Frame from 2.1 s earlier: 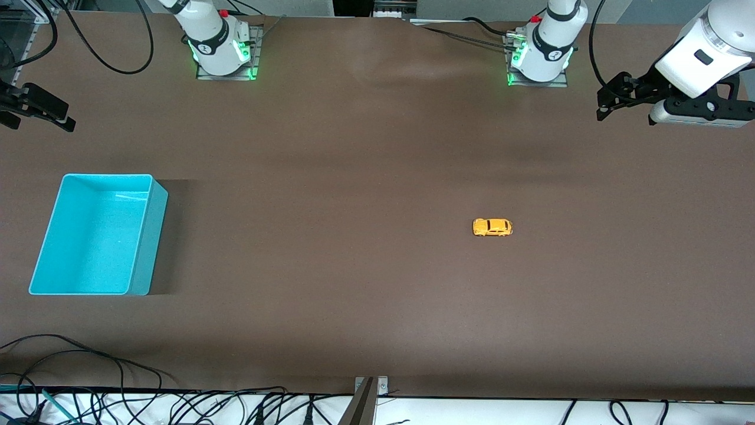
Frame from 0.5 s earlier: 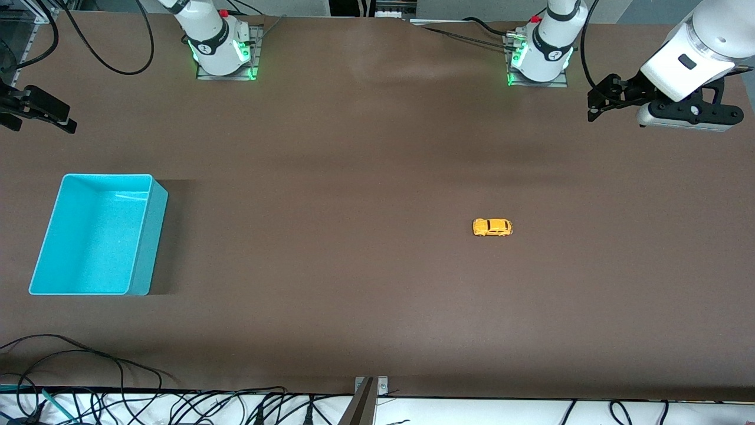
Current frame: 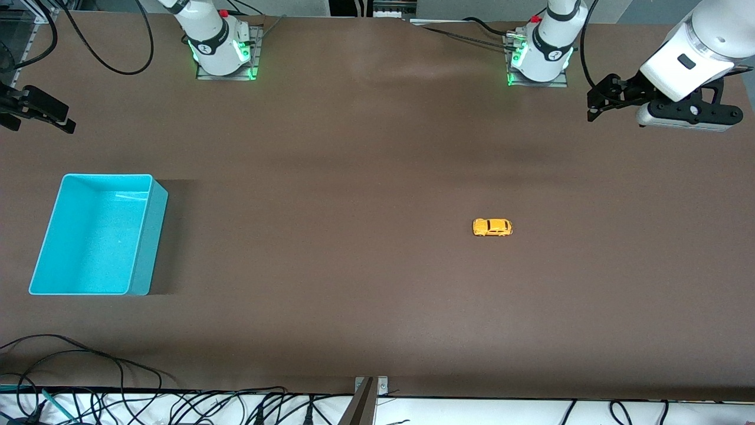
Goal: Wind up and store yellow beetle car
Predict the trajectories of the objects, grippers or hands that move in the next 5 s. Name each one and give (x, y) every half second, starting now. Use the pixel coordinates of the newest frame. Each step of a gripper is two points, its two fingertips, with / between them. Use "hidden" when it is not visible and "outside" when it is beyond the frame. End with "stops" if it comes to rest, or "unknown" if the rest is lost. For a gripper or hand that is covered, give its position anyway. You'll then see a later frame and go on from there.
robot's left gripper: (591, 116)/(638, 121) (590, 117)/(637, 122) (590, 117)/(636, 122) (586, 121)/(631, 132) (569, 151)/(603, 176) (545, 172)/(565, 202) (510, 193)/(521, 224) (495, 207)/(499, 237) (492, 209)/(494, 239) (491, 218)/(492, 232) (491, 218)/(492, 232)
robot's right gripper: (20, 126)/(71, 128) (21, 126)/(71, 128) (20, 125)/(70, 127) (26, 121)/(73, 123) (12, 118)/(59, 121) (11, 117)/(57, 120) (12, 117)/(58, 120) (12, 117)/(58, 120) (3, 115)/(49, 120) (6, 116)/(51, 121) (40, 118)/(86, 117)

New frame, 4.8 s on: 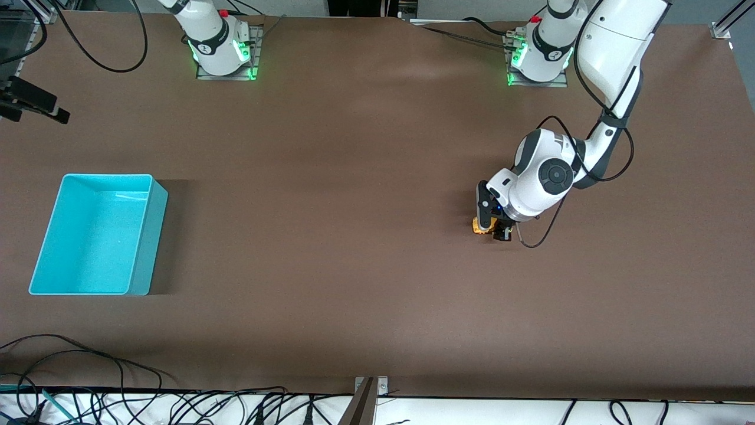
yellow beetle toy car: (492, 227) (494, 226) (523, 229) (551, 233) (565, 234) (569, 234) (562, 233) (554, 233) (424, 233) (313, 235) (247, 240)
robot's left gripper: (491, 218)/(492, 232) (493, 218)/(493, 232) (518, 222)/(519, 236) (551, 226)/(552, 240) (564, 227)/(566, 241) (572, 227)/(574, 241) (574, 227)/(576, 241) (580, 221)/(583, 247) stops
robot's right gripper: (22, 117)/(66, 119) (39, 117)/(87, 117) (36, 121)/(85, 121) stops

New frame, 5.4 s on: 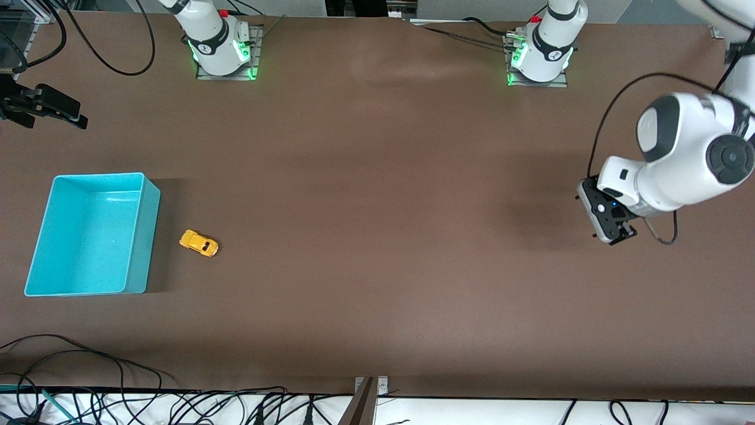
robot's left gripper: (580, 199)/(596, 233) (572, 154)/(606, 182) (583, 143)/(627, 156) (590, 136)/(636, 148) stops
robot's right gripper: (35, 123)/(83, 124) (32, 123)/(81, 124) (40, 127)/(88, 128) (86, 176)/(128, 171) (120, 215)/(158, 201) (170, 223)/(199, 202) (176, 232)/(197, 205) (190, 246)/(208, 220) (190, 255)/(207, 228) (190, 256)/(207, 230) (194, 253)/(202, 240)

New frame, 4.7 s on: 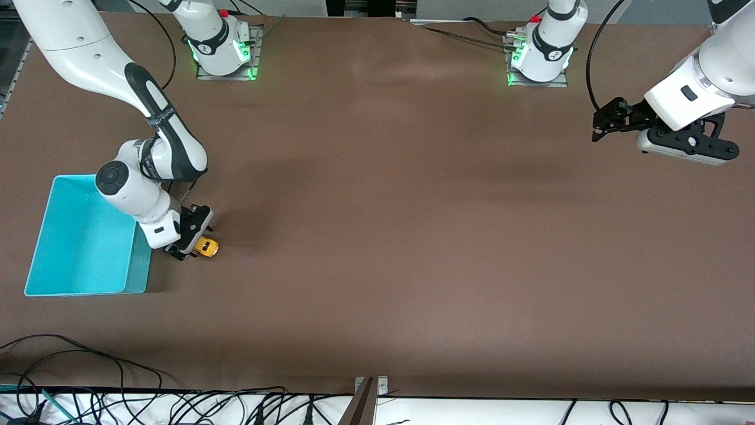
yellow beetle toy car: (199, 243) (195, 244) (173, 225) (132, 208) (102, 195) (97, 194) (104, 198) stops
robot's right gripper: (193, 256)/(208, 231) (190, 252)/(198, 238) (168, 232)/(176, 217) (127, 215)/(133, 199) (92, 203)/(95, 187) (102, 205)/(102, 191) (104, 207)/(104, 193) (107, 211)/(108, 189) (94, 215)/(96, 185) (77, 224)/(88, 191) (78, 208)/(102, 175)

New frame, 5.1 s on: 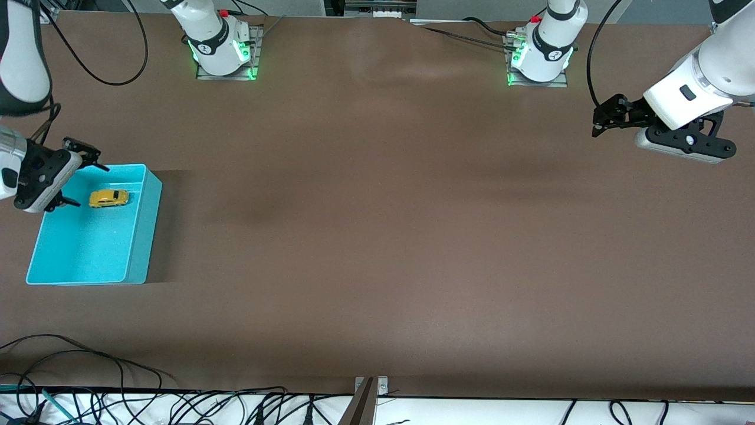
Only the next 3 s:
robot's right gripper: (79, 202)/(105, 170) (87, 176)/(127, 156) (93, 162)/(137, 158) (82, 153)/(128, 153) (83, 133)/(129, 135) (73, 118)/(120, 123) (72, 118)/(118, 123)

